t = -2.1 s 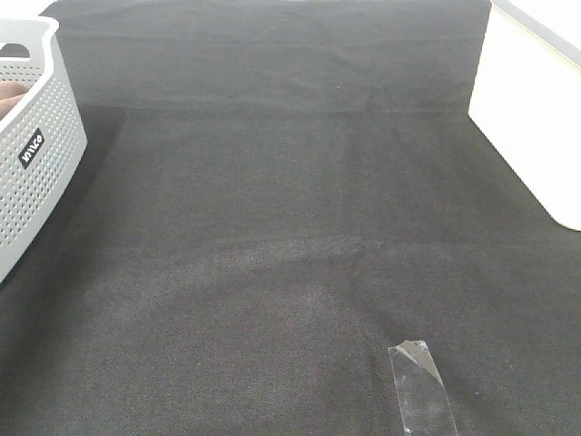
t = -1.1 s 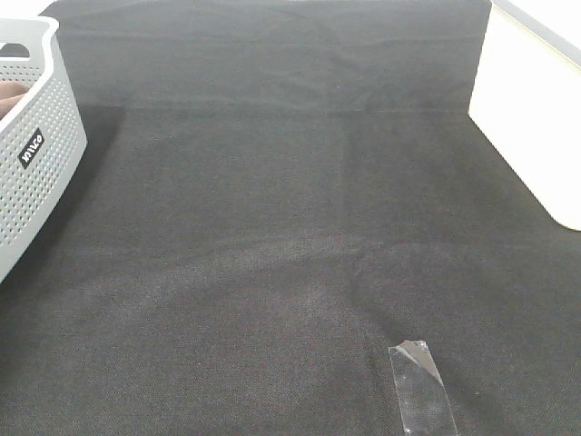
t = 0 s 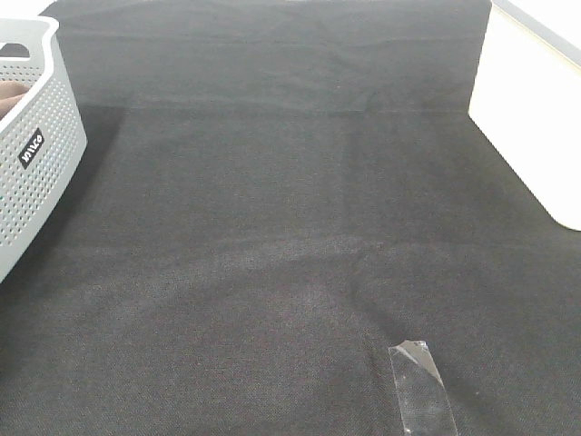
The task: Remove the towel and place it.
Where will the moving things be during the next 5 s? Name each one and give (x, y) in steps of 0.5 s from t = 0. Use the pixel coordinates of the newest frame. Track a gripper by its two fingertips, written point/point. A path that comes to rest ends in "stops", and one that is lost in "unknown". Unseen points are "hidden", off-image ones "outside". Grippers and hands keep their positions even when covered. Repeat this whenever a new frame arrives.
brown towel: (9, 96) (9, 96) (9, 95) (11, 87) (31, 78) (65, 72) (100, 66) (118, 64) (129, 62) (136, 68) (154, 71)
right gripper: outside outside outside outside outside outside (189, 72)/(198, 101) (160, 85)/(169, 109) (164, 79)/(172, 101) (184, 74)/(190, 94) (224, 70)/(230, 83)

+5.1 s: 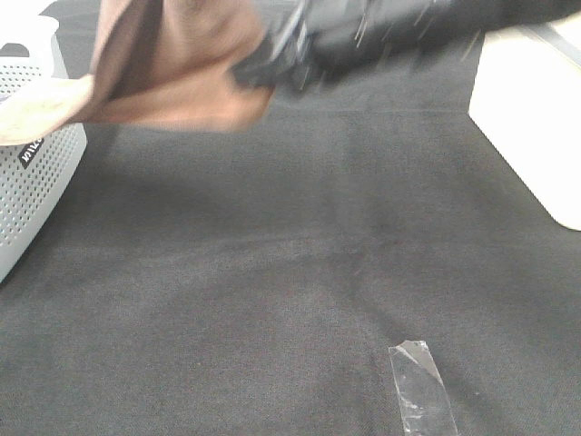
brown towel: (156, 71) (154, 69) (255, 80) (268, 78) (258, 73) (252, 69) (255, 67) (264, 67) (269, 67) (273, 66) (256, 67)

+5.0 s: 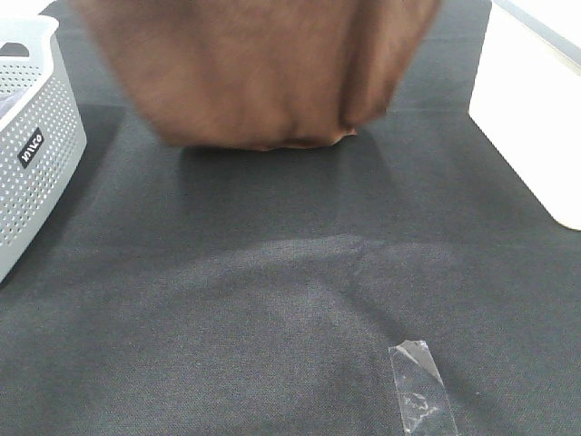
brown towel: (256, 67) (262, 102) (271, 203) (278, 292) (280, 310) (282, 313) stops
left gripper: outside outside outside (11, 386)/(22, 363) (50, 418)/(57, 405) outside outside outside (185, 331)/(199, 320) (148, 260)/(183, 249) (111, 189)/(168, 179)
right gripper: outside outside outside (518, 349)/(532, 376) (503, 388)/(516, 409) outside outside outside (454, 292)/(532, 276) (411, 228)/(477, 226) (369, 164)/(422, 175)

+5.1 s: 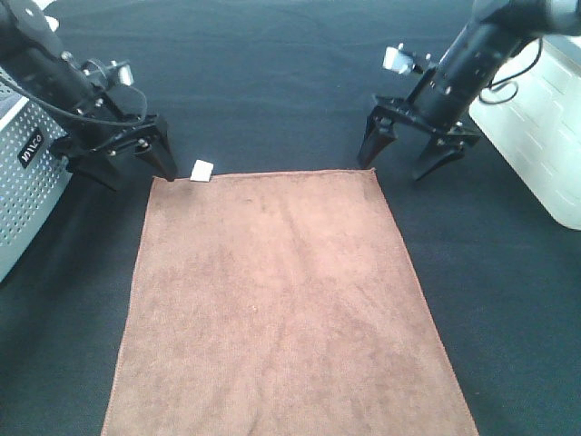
brown towel: (283, 314) (283, 314) (283, 314) (283, 314) (283, 314) (280, 308) (278, 283) (277, 266) (277, 257) (278, 260) (279, 273)
left gripper: (117, 190)/(172, 180) (122, 198)/(176, 190) (147, 195)/(198, 191) (171, 198)/(196, 195) (180, 199)/(185, 196) (177, 172)/(183, 169) (181, 106)/(187, 103) (179, 70)/(185, 67) (178, 56)/(184, 53) (179, 69)/(186, 65) (183, 98)/(190, 94)
right gripper: (362, 167)/(416, 179) (351, 172)/(399, 184) (334, 175)/(380, 180) (336, 178)/(359, 179) (344, 181)/(350, 180) (346, 167)/(352, 166) (353, 103)/(358, 103) (360, 66)/(366, 66) (361, 51)/(366, 51) (359, 61)/(365, 62) (357, 95)/(362, 98)

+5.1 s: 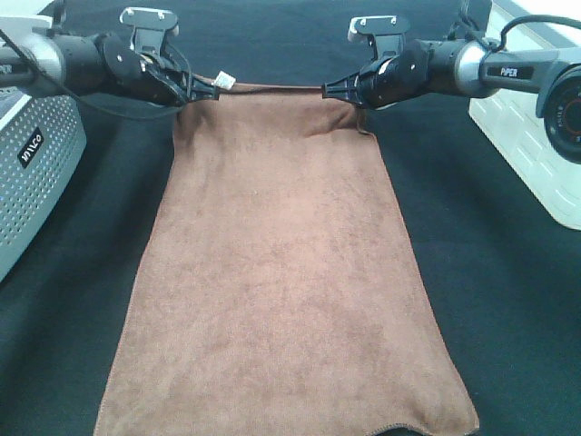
left gripper: (184, 105)/(191, 102) (185, 116)/(192, 112) (184, 125)/(191, 122) (189, 122)/(195, 117) (195, 122)/(200, 116) (197, 132)/(203, 126) (197, 140)/(203, 135) (185, 137)/(191, 132) (176, 134)/(181, 129) (169, 132)/(175, 126) (174, 103)/(180, 96)
right gripper: (356, 104)/(361, 107) (352, 106)/(357, 109) (347, 108)/(352, 111) (352, 108)/(357, 111) (358, 108)/(363, 112) (358, 115)/(363, 119) (358, 121)/(363, 124) (358, 122)/(363, 125) (359, 122)/(364, 126) (359, 123)/(364, 126) (361, 87)/(369, 93)

